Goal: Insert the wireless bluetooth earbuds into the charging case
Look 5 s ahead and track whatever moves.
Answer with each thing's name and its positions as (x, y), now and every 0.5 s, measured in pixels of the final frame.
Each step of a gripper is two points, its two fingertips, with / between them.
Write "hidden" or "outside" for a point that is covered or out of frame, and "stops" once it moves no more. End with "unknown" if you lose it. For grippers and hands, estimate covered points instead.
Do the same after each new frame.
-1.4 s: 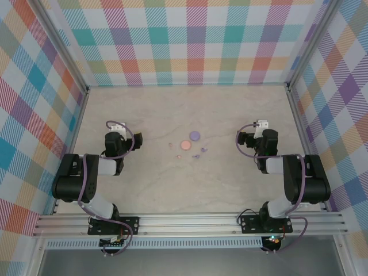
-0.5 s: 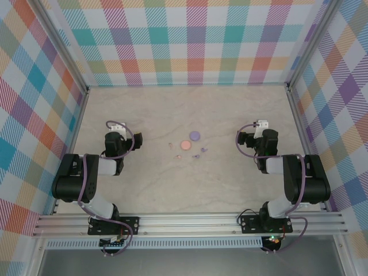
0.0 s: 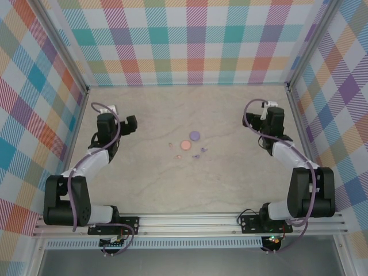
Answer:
pink charging case: (186, 145) (186, 145) (186, 145) (186, 145) (186, 145) (186, 145) (186, 145) (186, 144) (188, 135) (191, 122) (192, 122)
robot's left gripper: (112, 123)/(131, 119) (136, 136)/(150, 130) (165, 147)/(175, 142) (173, 148)/(179, 145) (176, 150)/(182, 146) (179, 147)/(185, 144) (182, 146)/(187, 142) (184, 145)/(186, 144) (184, 130)/(186, 129) (188, 121)/(189, 121) (191, 119)/(192, 120)
robot's right gripper: (248, 115)/(268, 118) (229, 129)/(244, 133) (204, 138)/(210, 140) (192, 141)/(196, 142) (189, 143)/(192, 144) (188, 144)/(191, 145) (188, 143)/(191, 145) (189, 143)/(193, 145) (197, 127)/(202, 129) (200, 124)/(203, 124) (199, 126)/(200, 125)

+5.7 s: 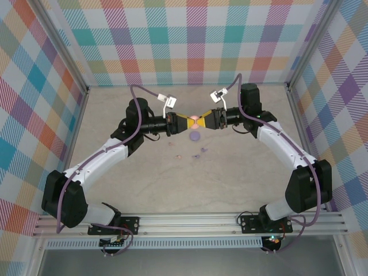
pink charging case: (194, 122) (194, 122) (194, 121) (194, 121) (193, 121) (193, 121) (193, 122) (194, 125) (194, 127) stops
robot's left gripper: (192, 121)/(193, 122) (193, 122)/(194, 123) (192, 121)/(195, 124) (193, 123)/(195, 125) (195, 125)/(196, 126) (195, 124)/(196, 125) (193, 125)/(195, 127) (195, 128)/(196, 131) (195, 129)/(196, 132) (196, 129)/(197, 132) (197, 133)/(197, 136)
robot's right gripper: (197, 123)/(197, 121) (197, 122)/(196, 121) (196, 121)/(196, 120) (196, 121)/(196, 120) (196, 121)/(196, 120) (197, 123)/(199, 119) (202, 122)/(207, 115) (200, 126)/(203, 118) (198, 127)/(200, 119) (197, 127)/(199, 119) (197, 122)/(201, 114)

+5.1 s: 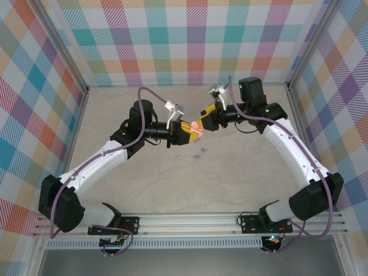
pink charging case: (196, 129) (191, 126) (185, 123) (180, 120) (178, 119) stops
robot's left gripper: (197, 133)/(197, 136) (195, 130)/(196, 133) (187, 125)/(188, 128) (179, 123)/(180, 126) (177, 123)/(178, 126) stops
robot's right gripper: (197, 121)/(202, 114) (207, 113)/(215, 107) (209, 127)/(217, 127) (190, 147)/(196, 147) (177, 152)/(182, 151) (173, 158)/(179, 157) (173, 162)/(179, 162) (173, 160)/(180, 159) (174, 160)/(181, 158) (175, 158)/(181, 156) (175, 158)/(180, 155)

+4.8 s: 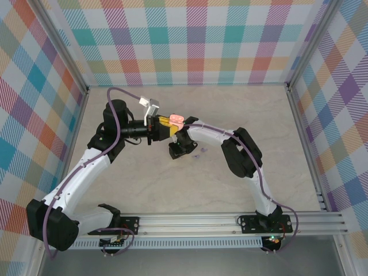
pink charging case: (177, 122) (177, 122) (177, 122) (177, 123) (176, 122) (174, 121) (174, 124) (175, 131) (177, 129) (179, 128) (181, 126)
robot's left gripper: (176, 125)/(177, 128) (176, 125)/(177, 128) (176, 125)/(177, 128) (176, 126)/(176, 129) (175, 126)/(176, 129) (174, 124)/(175, 127) (173, 127)/(176, 128) (174, 134)/(176, 135) (181, 134)/(183, 137) (181, 129)/(183, 133) (182, 130)/(184, 134)
robot's right gripper: (175, 158)/(181, 155) (175, 158)/(180, 155) (176, 158)/(180, 155) (177, 157)/(180, 156) (182, 155)/(185, 154) (189, 146)/(192, 146) (196, 136)/(199, 137) (197, 127)/(200, 127) (194, 123)/(196, 123) (188, 125)/(190, 124) (185, 121)/(188, 119)

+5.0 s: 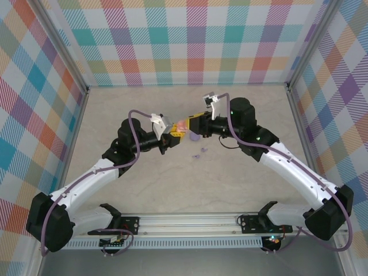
robot's left gripper: (182, 130)/(184, 134) (183, 130)/(184, 134) (183, 128)/(185, 132) (183, 128)/(185, 131) (183, 128)/(185, 131) (183, 127)/(185, 131) (183, 127)/(185, 131) (183, 126)/(185, 129) (183, 124)/(185, 127) stops

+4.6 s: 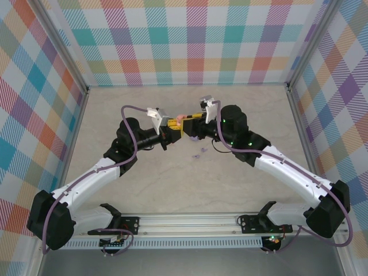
robot's right gripper: (181, 122)/(187, 118) (190, 119)/(198, 116) (201, 121)/(210, 121) (183, 130)/(189, 130) (169, 138)/(174, 137) (166, 144)/(171, 141) (166, 146)/(172, 143) (167, 146)/(172, 142) (168, 146)/(172, 142) (169, 145)/(172, 142) (177, 141)/(181, 139)

